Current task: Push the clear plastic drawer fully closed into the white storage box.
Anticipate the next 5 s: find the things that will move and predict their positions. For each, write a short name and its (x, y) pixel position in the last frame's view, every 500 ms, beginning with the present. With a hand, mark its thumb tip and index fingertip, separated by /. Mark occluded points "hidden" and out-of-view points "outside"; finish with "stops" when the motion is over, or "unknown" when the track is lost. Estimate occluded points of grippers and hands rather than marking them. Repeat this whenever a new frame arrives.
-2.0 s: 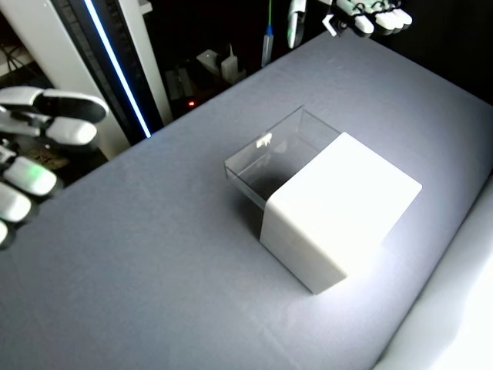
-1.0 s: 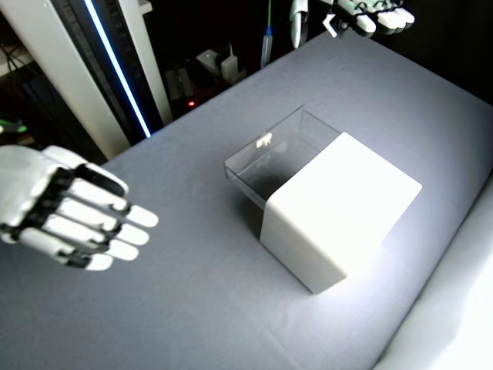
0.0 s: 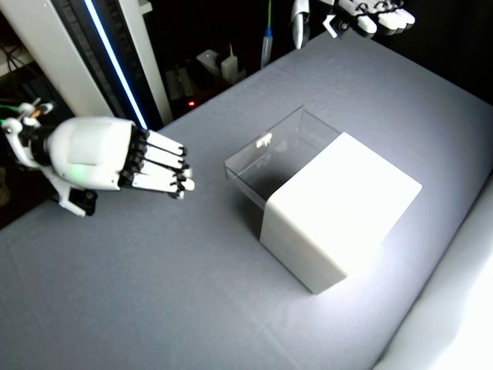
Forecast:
clear plastic drawer: (285, 162) (285, 162) (285, 162) (285, 162) (285, 162) (285, 162) (285, 162) (285, 162) (285, 162) (294, 170) (303, 178)
left robot hand: (168, 151)/(185, 154) (164, 129)/(200, 147) (159, 107)/(215, 140) (163, 103)/(219, 136) (170, 94)/(227, 121) (176, 87)/(237, 110) (186, 92)/(248, 116) (193, 100)/(251, 121) (198, 108)/(256, 131) (209, 116)/(266, 140) (219, 124)/(277, 150)

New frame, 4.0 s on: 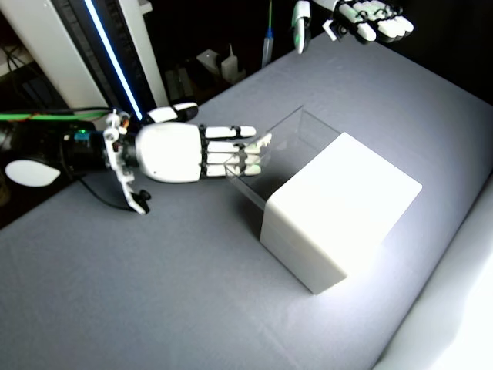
clear plastic drawer: (285, 162) (294, 170) (303, 178) (312, 185) (320, 193) (323, 206) stops
white storage box: (337, 210) (338, 211) (338, 212) (339, 213) (344, 219) (350, 230) stops
left robot hand: (198, 108)/(256, 131) (209, 116)/(266, 140) (219, 124)/(277, 150) (229, 132)/(286, 158) (237, 141)/(287, 168) (244, 153)/(278, 187) (222, 146)/(257, 175) (195, 146)/(219, 190) (159, 137)/(191, 192) (110, 131)/(117, 175) (85, 127)/(67, 153)

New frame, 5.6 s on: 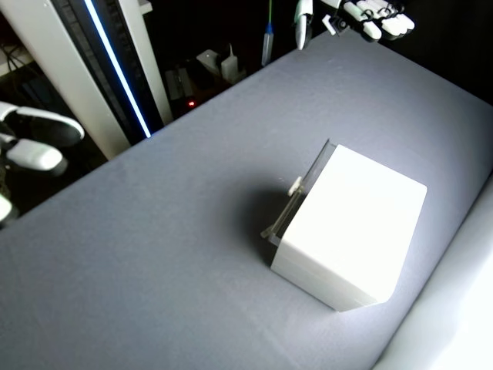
clear plastic drawer: (323, 206) (323, 206) (323, 206) (323, 206) (323, 206) (323, 206) (323, 206) (323, 206) (330, 212) (335, 217) (335, 217)
left robot hand: (83, 135)/(64, 163) (84, 136)/(62, 167) (86, 134)/(71, 171) (146, 159)/(179, 207) (181, 155)/(221, 183) (213, 134)/(259, 159) (225, 149)/(268, 176) (230, 158)/(273, 187) (235, 160)/(287, 189) (225, 151)/(282, 181) (206, 136)/(261, 168)
right robot hand: (300, 49)/(377, 39) (300, 49)/(377, 39) (300, 49)/(377, 39) (300, 52)/(374, 43) (304, 54)/(377, 44) (305, 56)/(376, 47) (304, 57)/(375, 49) (308, 55)/(379, 46) (306, 56)/(378, 48) (304, 57)/(374, 51) (302, 58)/(372, 52)

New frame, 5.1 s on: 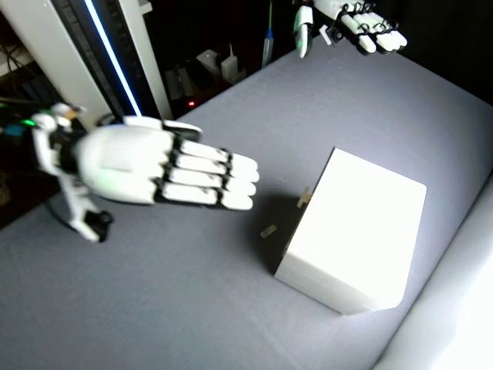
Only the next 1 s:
left robot hand: (202, 133)/(257, 166) (120, 139)/(128, 189) (83, 138)/(61, 193)

